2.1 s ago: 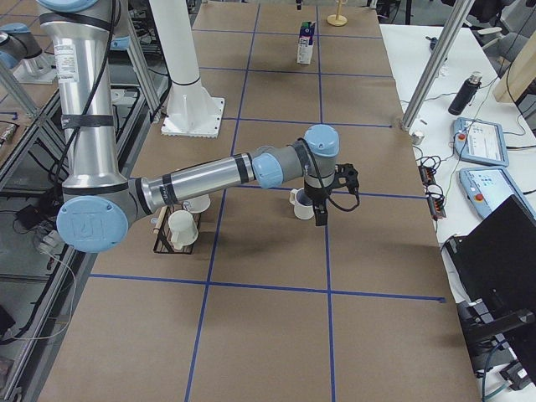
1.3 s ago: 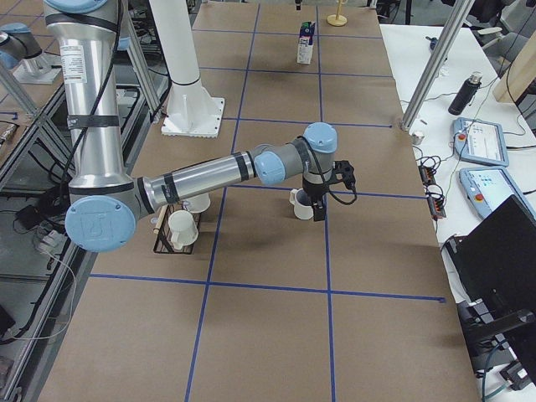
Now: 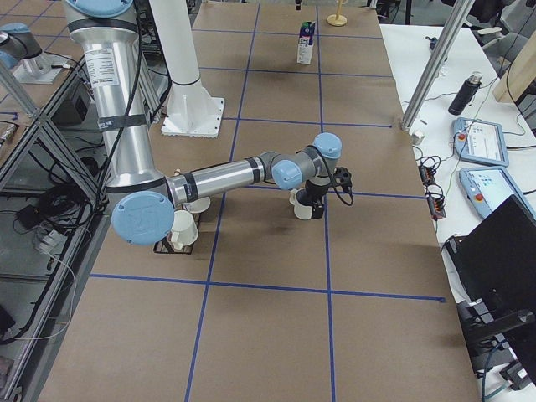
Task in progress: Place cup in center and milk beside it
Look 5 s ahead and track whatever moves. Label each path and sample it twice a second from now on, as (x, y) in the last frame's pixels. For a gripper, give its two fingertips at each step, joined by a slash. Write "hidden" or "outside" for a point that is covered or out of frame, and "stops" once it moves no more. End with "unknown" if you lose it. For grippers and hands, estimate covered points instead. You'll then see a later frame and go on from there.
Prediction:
white mug: (302, 204) (304, 203) (306, 200) (311, 158) (314, 126) (312, 111) (314, 112) (316, 114) stops
robot's left gripper: (298, 7)/(296, 15) (298, 7)/(296, 14) (298, 7)/(296, 14) (298, 7)/(296, 14) (298, 7)/(296, 14) (298, 7)/(296, 15) (298, 6)/(296, 14) (297, 6)/(296, 14) (297, 6)/(295, 13) (302, 6)/(300, 13) (308, 11)/(307, 18)
robot's right gripper: (309, 198)/(314, 218) (307, 203)/(311, 219) (311, 205)/(311, 206) (320, 163)/(320, 164) (318, 124)/(318, 125) (315, 114)/(315, 115) (317, 117)/(317, 117) (320, 117)/(320, 118) (321, 116)/(321, 119) (325, 102)/(328, 115) (336, 132)/(339, 151)

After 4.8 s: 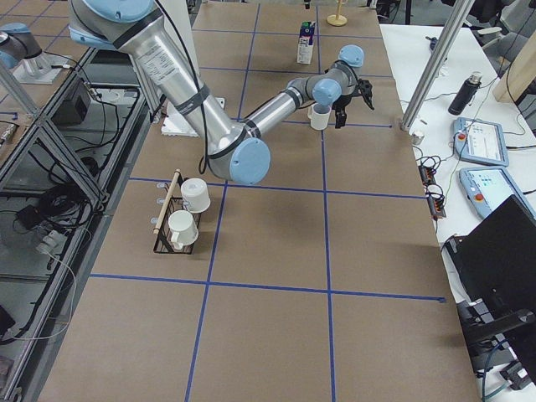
blue and white milk carton: (306, 43) (306, 43) (306, 43) (306, 43) (306, 43) (306, 43) (309, 44) (315, 47) (320, 49) (328, 68) (337, 90)
robot's left gripper: (306, 7)/(305, 14) (309, 19)/(309, 26) (309, 22)/(308, 29) (308, 26)/(306, 34) (308, 28)/(306, 36) (307, 32)/(305, 40) (306, 34)/(304, 42) (306, 35)/(305, 41) (318, 36)/(318, 42) (333, 65)/(336, 71) (338, 80)/(341, 87)
robot's right gripper: (333, 111)/(337, 128) (334, 165)/(338, 186) (320, 208)/(327, 233) (315, 216)/(322, 241) (315, 216)/(322, 241) (315, 216)/(322, 241) (315, 215)/(322, 240) (315, 213)/(322, 237) (314, 213)/(321, 238) (309, 211)/(316, 236) (306, 210)/(313, 235)

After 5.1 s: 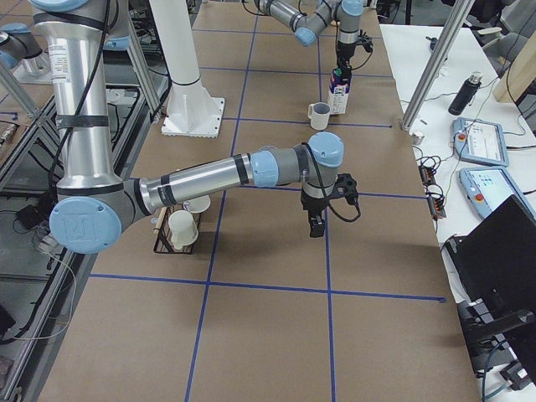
robot's left gripper: (338, 81)/(341, 88) (337, 84)/(340, 91) (337, 79)/(341, 89) (328, 58)/(331, 66) (310, 32)/(311, 39) (302, 13)/(299, 22) (303, 4)/(301, 12) (304, 4)/(303, 12) stops
robot's right gripper: (306, 210)/(313, 235) (306, 210)/(313, 235) (306, 210)/(313, 235) (307, 210)/(314, 234) (307, 211)/(314, 235) (309, 209)/(317, 234) (315, 204)/(321, 228) (314, 201)/(320, 225) (312, 196)/(318, 220) (306, 194)/(313, 218) (303, 195)/(310, 219)

